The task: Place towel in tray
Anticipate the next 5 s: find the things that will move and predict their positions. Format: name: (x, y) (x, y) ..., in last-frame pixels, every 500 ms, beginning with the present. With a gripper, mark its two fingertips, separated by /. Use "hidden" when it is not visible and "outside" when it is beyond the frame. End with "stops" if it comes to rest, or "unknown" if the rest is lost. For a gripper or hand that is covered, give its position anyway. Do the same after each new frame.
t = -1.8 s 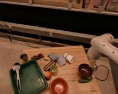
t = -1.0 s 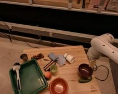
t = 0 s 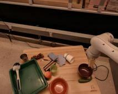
robot's right gripper: (89, 67)/(85, 52) (87, 66)/(82, 50) (82, 64)/(75, 49) (80, 63)/(73, 48) (77, 61)/(69, 47) (76, 61)/(66, 48) (72, 61)/(62, 50) (70, 62)/(60, 52) (69, 63)/(59, 53) (68, 64)/(58, 54) (67, 64)/(57, 55)

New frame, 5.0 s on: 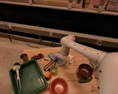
blue sponge: (53, 57) (53, 57) (53, 57) (53, 57) (53, 57) (53, 57) (53, 57) (53, 57) (55, 58) (56, 59) (56, 59)
robot's right gripper: (67, 64)/(57, 55) (67, 64)/(57, 55) (66, 65)/(56, 56) (66, 65)/(56, 56) (66, 66)/(56, 57) (66, 66)/(56, 57) (66, 66)/(57, 58) (65, 66)/(58, 59) (63, 64)/(59, 60) (62, 62)/(61, 62) (62, 62)/(61, 61)

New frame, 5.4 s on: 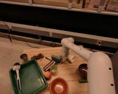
robot's right gripper: (62, 62)/(61, 61) (62, 62)/(61, 61) (62, 62)/(61, 61) (62, 62)/(61, 61) (62, 62)/(61, 61) (62, 62)/(61, 61) (62, 62)/(61, 61) (62, 62)/(61, 61) (62, 62)/(61, 61) (62, 62)/(61, 61) (64, 64)/(59, 59)

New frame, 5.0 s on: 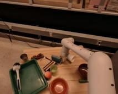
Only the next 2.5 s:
robot's right gripper: (64, 64)/(59, 59) (66, 65)/(58, 58) (66, 65)/(58, 58) (62, 60)/(58, 57) (61, 57)/(60, 57) (66, 61)/(63, 58)

